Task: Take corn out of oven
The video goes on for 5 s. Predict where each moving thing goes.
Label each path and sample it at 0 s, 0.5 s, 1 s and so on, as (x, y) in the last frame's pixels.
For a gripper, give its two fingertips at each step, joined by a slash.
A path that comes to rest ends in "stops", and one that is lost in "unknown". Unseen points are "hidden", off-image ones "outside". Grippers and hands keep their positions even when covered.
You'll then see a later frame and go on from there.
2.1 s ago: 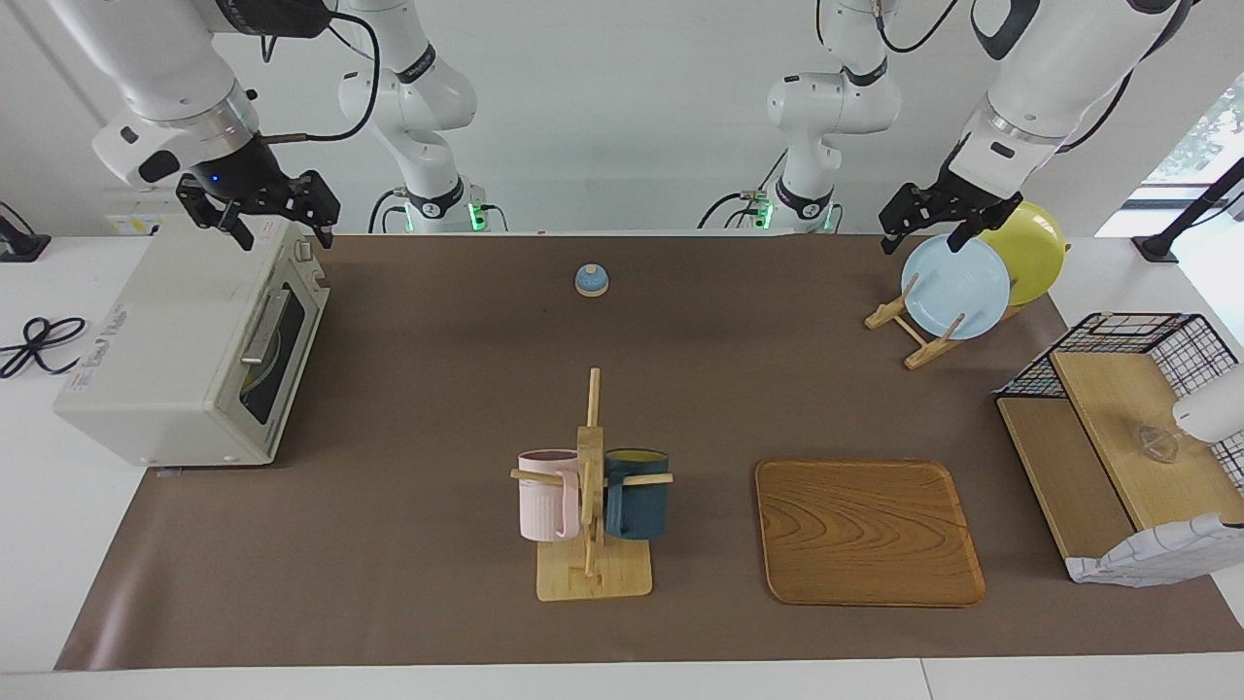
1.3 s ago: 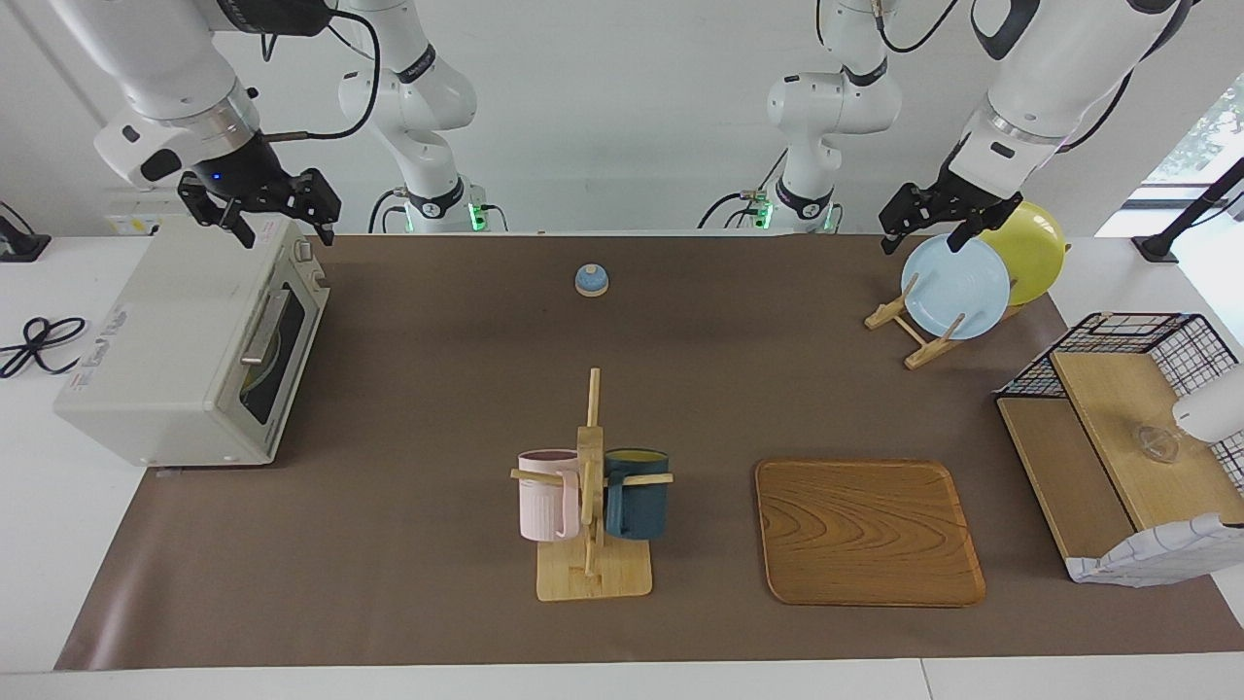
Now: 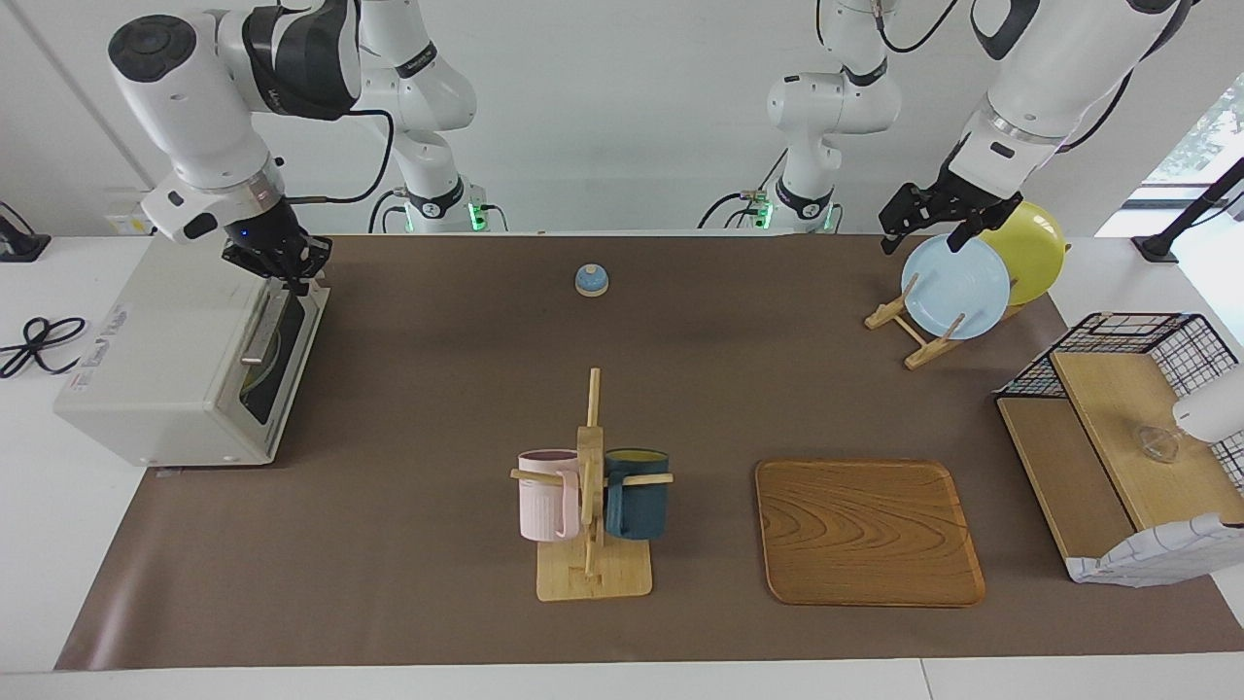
oven door with glass window: (274, 360) (274, 360) (274, 360) (274, 360) (279, 360) (298, 363) (320, 369) (336, 376) stops
green plate: hidden hidden hidden hidden hidden (241, 356) (251, 356) (257, 358) (261, 358) (270, 359) (278, 360)
yellow corn cob: hidden hidden hidden hidden hidden (236, 359) (249, 357) (258, 356) (264, 355) (275, 353) (284, 354)
robot's right gripper: (293, 293)/(294, 293) (258, 306)/(259, 306) (262, 313)/(262, 313) (265, 318)/(266, 318) (266, 320)/(267, 320) (319, 333)/(320, 333) (362, 365)/(363, 365) (385, 388)/(385, 388) (396, 396)/(396, 396) (399, 390)/(400, 390) (342, 357)/(371, 356)

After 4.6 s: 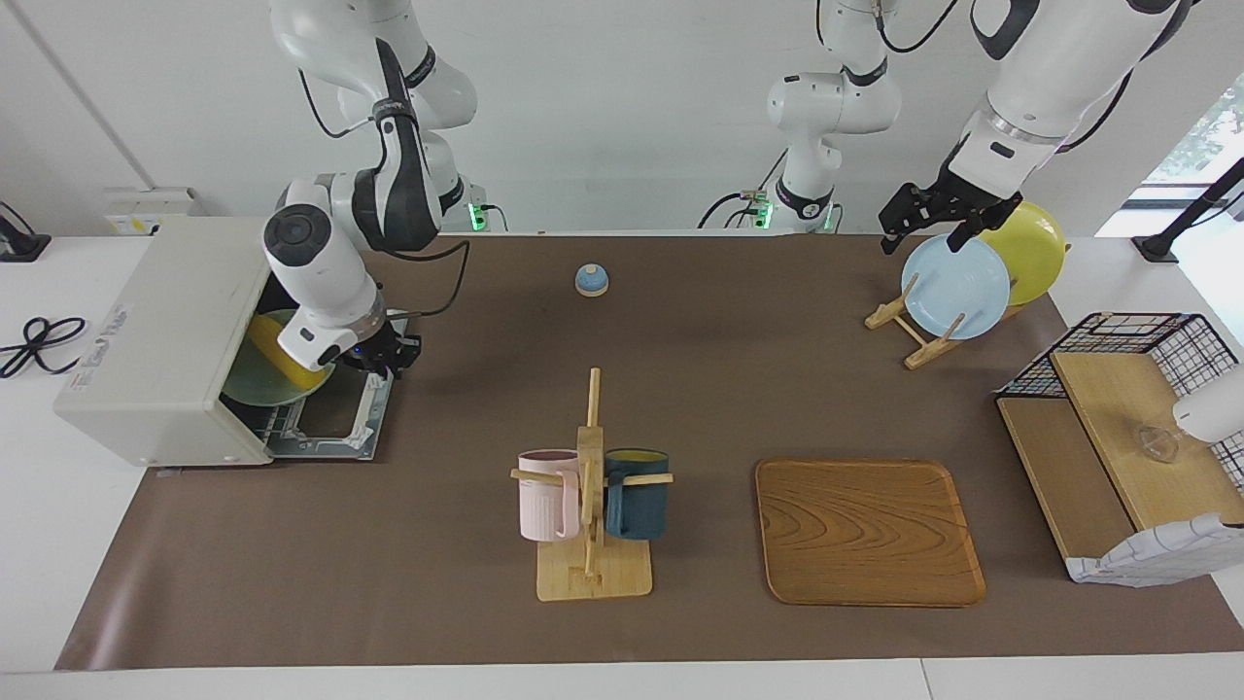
green plate: (272, 360) (280, 360) (286, 361) (287, 369) (303, 379) (402, 381) (552, 377) (586, 368) (599, 366) stops
yellow corn cob: (278, 352) (286, 355) (291, 358) (289, 366) (303, 375) (399, 378) (542, 379) (579, 367) (596, 363) stops
robot's left gripper: (894, 247)/(954, 243) (894, 247)/(954, 243) (893, 247)/(954, 243) (892, 247)/(953, 243) (891, 247)/(953, 243) (893, 247)/(954, 244) (893, 247)/(954, 244) (903, 250)/(963, 245) (908, 251)/(966, 244) (871, 260)/(924, 246) (788, 281)/(835, 259)
robot's right gripper: (389, 379)/(395, 378) (334, 356)/(362, 355) (333, 362)/(357, 360) (340, 363)/(349, 362) (379, 359)/(382, 359) (485, 339)/(486, 339) (605, 371)/(606, 371) (649, 369)/(650, 369) (639, 367)/(654, 369) (532, 353)/(533, 353) (432, 387)/(433, 387)

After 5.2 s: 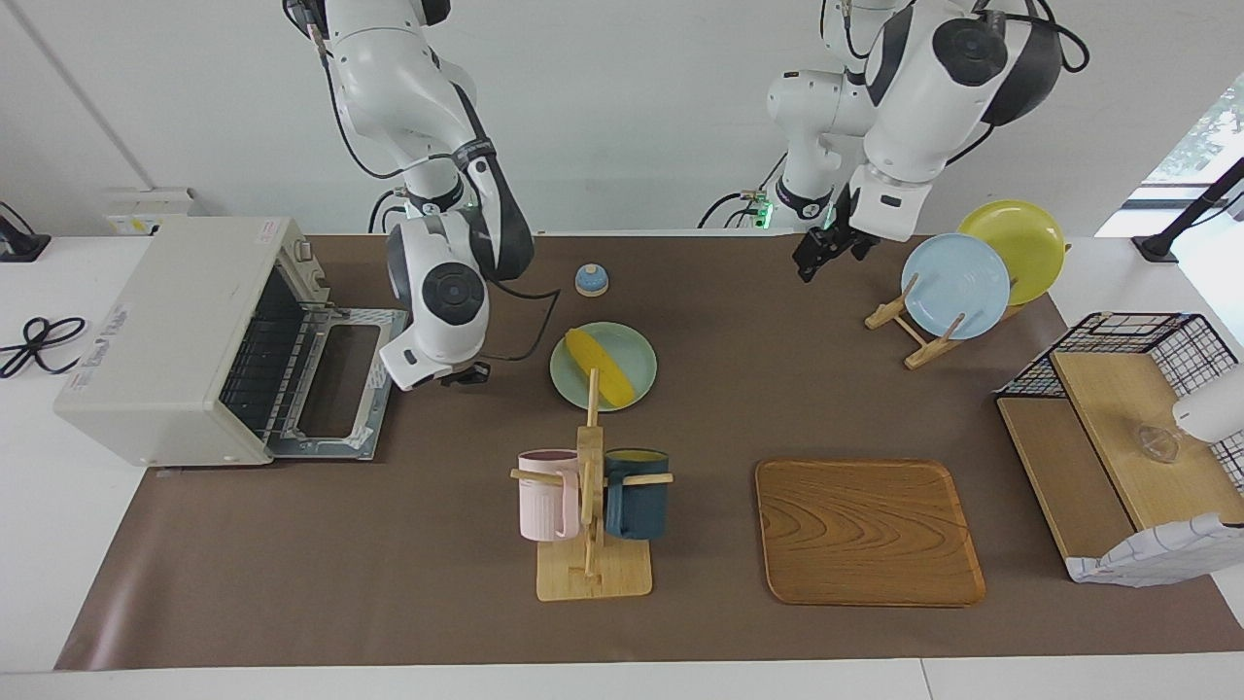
oven door with glass window: (340, 383) (340, 383) (340, 383) (336, 378) (297, 362) (285, 360) (276, 360) stops
yellow corn cob: (599, 366) (599, 366) (599, 366) (599, 366) (599, 366) (602, 367) (666, 355) (820, 395) (858, 473) (870, 526) (869, 533)
robot's left gripper: (752, 288)/(797, 264) (648, 333)/(683, 304) (589, 374)/(622, 341) (579, 381)/(610, 348) (585, 384)/(614, 354) (590, 381)/(607, 363) (650, 367)/(672, 349) (813, 405)/(841, 397) (856, 499)/(885, 491) (853, 539)/(879, 530) (853, 539)/(880, 531)
robot's right gripper: (425, 386)/(426, 386) (404, 387)/(405, 387) (393, 388)/(394, 388) (390, 383)/(391, 383) (315, 334)/(316, 334) (285, 323)/(286, 323) (272, 304)/(273, 304) (298, 283)/(309, 282) (269, 282)/(334, 276) (277, 285)/(348, 278) (268, 274)/(340, 269)

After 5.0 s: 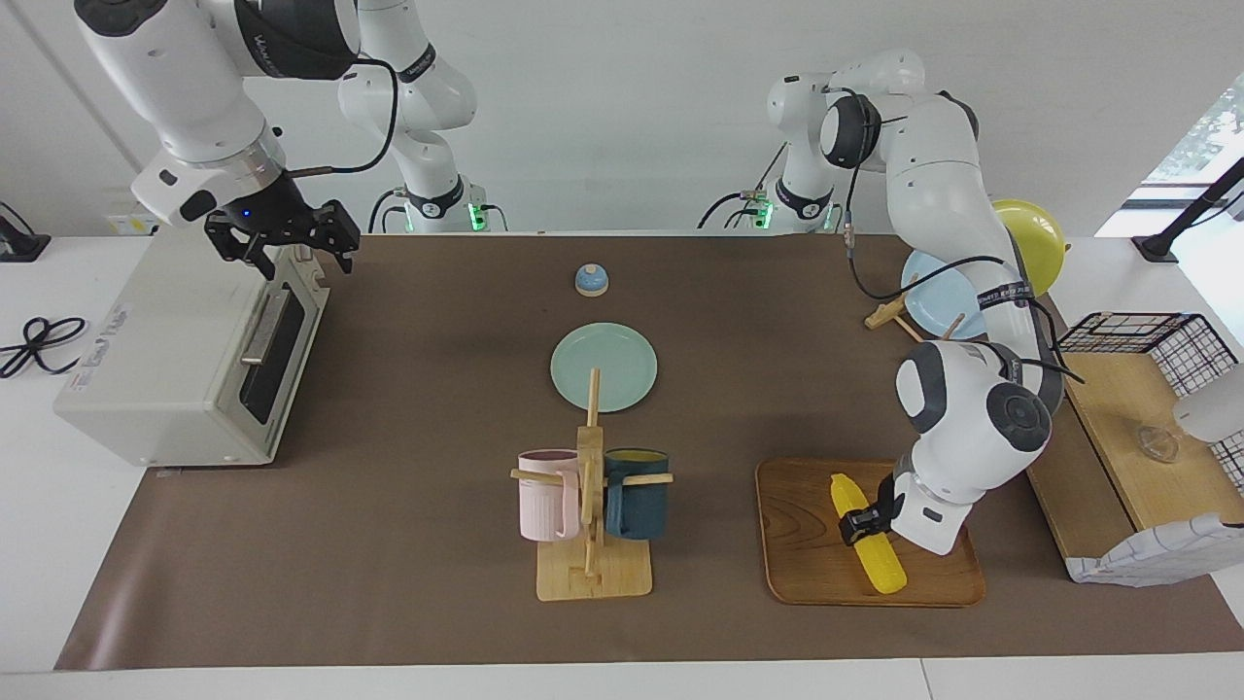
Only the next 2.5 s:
robot's left gripper: (852, 539)/(881, 530) (849, 518)/(899, 505) (870, 429)/(926, 418) (882, 304)/(938, 294) (873, 268)/(929, 260) (894, 265)/(952, 256)

